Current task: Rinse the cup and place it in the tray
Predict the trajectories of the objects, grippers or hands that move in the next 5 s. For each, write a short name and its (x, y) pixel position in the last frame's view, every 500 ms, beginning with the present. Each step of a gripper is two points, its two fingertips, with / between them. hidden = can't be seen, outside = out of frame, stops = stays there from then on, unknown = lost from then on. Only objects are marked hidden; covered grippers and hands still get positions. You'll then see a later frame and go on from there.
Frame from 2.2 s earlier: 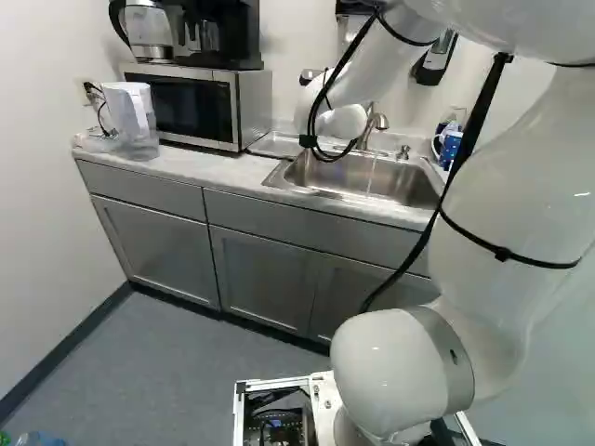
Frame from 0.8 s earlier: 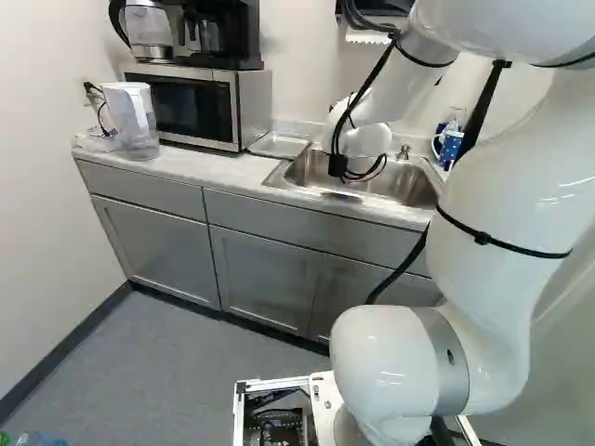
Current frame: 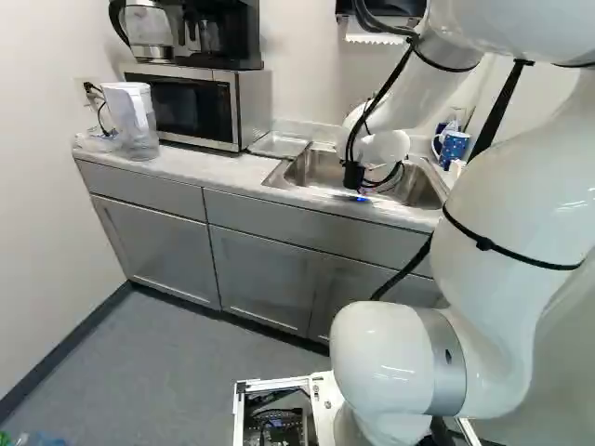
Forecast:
dark blue cup: (356, 168) (366, 170) (374, 171) stops
robot gripper: (347, 158)/(368, 160) (357, 160)/(378, 162) (364, 161)/(386, 163) stops

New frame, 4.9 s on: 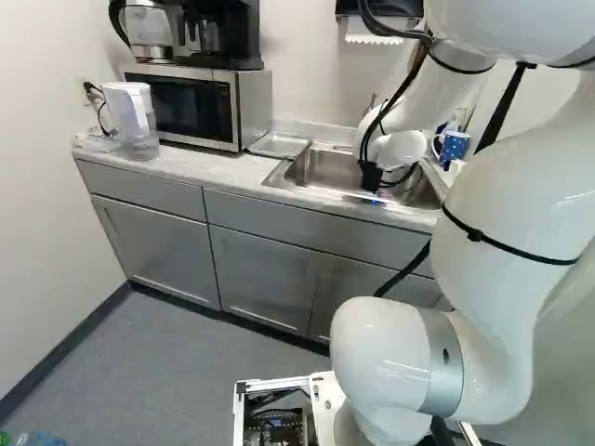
dark blue cup: (374, 171) (374, 171) (374, 171) (374, 171) (374, 171) (366, 169) (354, 161) (340, 151) (336, 141) (333, 130) (332, 126)
robot gripper: (364, 161)/(386, 163) (364, 161)/(386, 163) (364, 161)/(386, 163) (364, 161)/(386, 163) (364, 161)/(386, 163) (357, 159)/(378, 161) (344, 151)/(366, 153) (331, 141)/(352, 143) (327, 131)/(349, 133) (323, 120)/(345, 122) (324, 115)/(345, 118)

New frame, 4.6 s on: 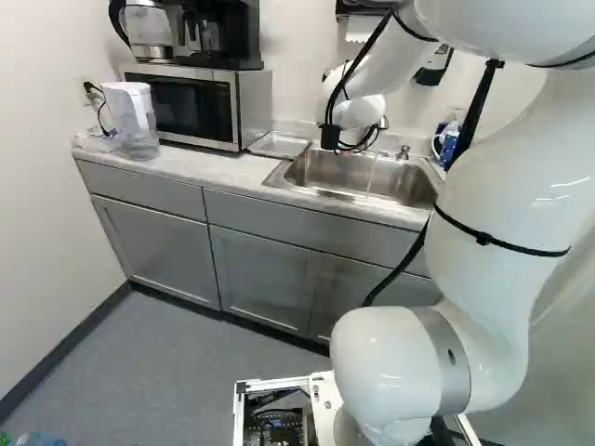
robot gripper: (323, 118)/(344, 120) (324, 114)/(345, 118) (325, 111)/(345, 116) (327, 107)/(347, 114) (331, 104)/(347, 117) (336, 103)/(347, 120) (340, 104)/(346, 123) (344, 106)/(345, 126) (348, 109)/(344, 129) stops

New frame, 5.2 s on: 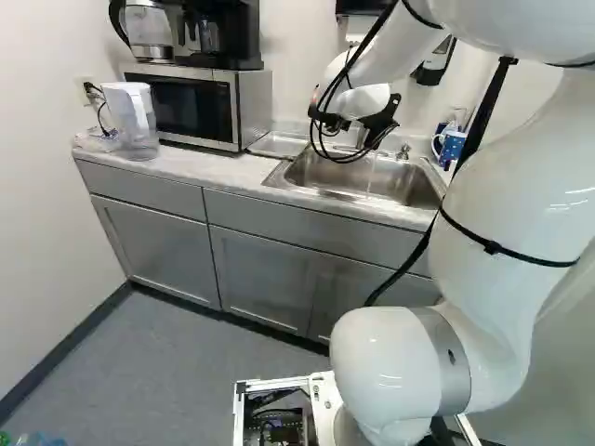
dark blue cup: (337, 118) (337, 118) (337, 118) (335, 117) (334, 117) (333, 117) (333, 118) (333, 119) (333, 120) (332, 119) (325, 118)
robot gripper: (351, 111)/(342, 130) (350, 111)/(343, 130) (349, 110)/(343, 129) (345, 106)/(345, 127) (340, 104)/(346, 123) (336, 103)/(347, 120) (332, 104)/(347, 118) (328, 107)/(346, 115) (325, 109)/(345, 113) (322, 109)/(344, 112) (315, 108)/(337, 111)

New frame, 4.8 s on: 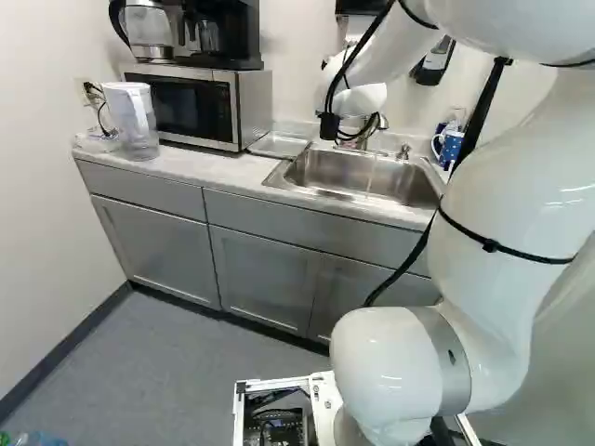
dark blue cup: (330, 119) (317, 117) (304, 115) (296, 116) (287, 117) (283, 121) (282, 127) stops
robot gripper: (321, 109)/(342, 111) (307, 107)/(328, 109) (294, 106)/(315, 108) (285, 107)/(307, 109) (277, 108)/(298, 109) (273, 112)/(294, 113) (272, 118)/(293, 119) (271, 121)/(294, 122) (270, 117)/(297, 118) (272, 109)/(299, 110) (277, 100)/(305, 101)

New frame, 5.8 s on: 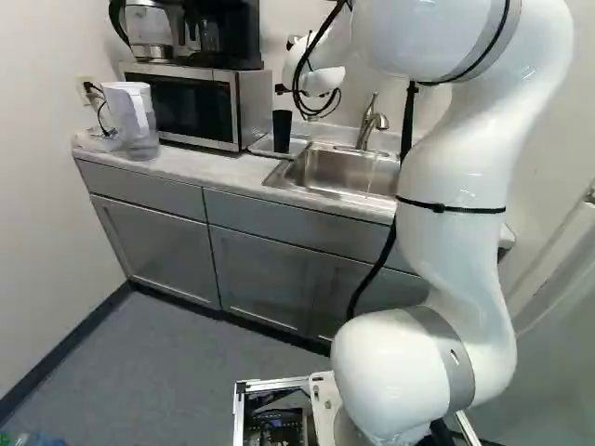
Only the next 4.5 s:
robot gripper: (289, 85)/(317, 86) (306, 79)/(332, 81) (323, 73)/(346, 75) (340, 75)/(359, 77) (357, 83)/(369, 84) (371, 90)/(377, 91) (370, 97)/(377, 98) (369, 103)/(376, 104) stops

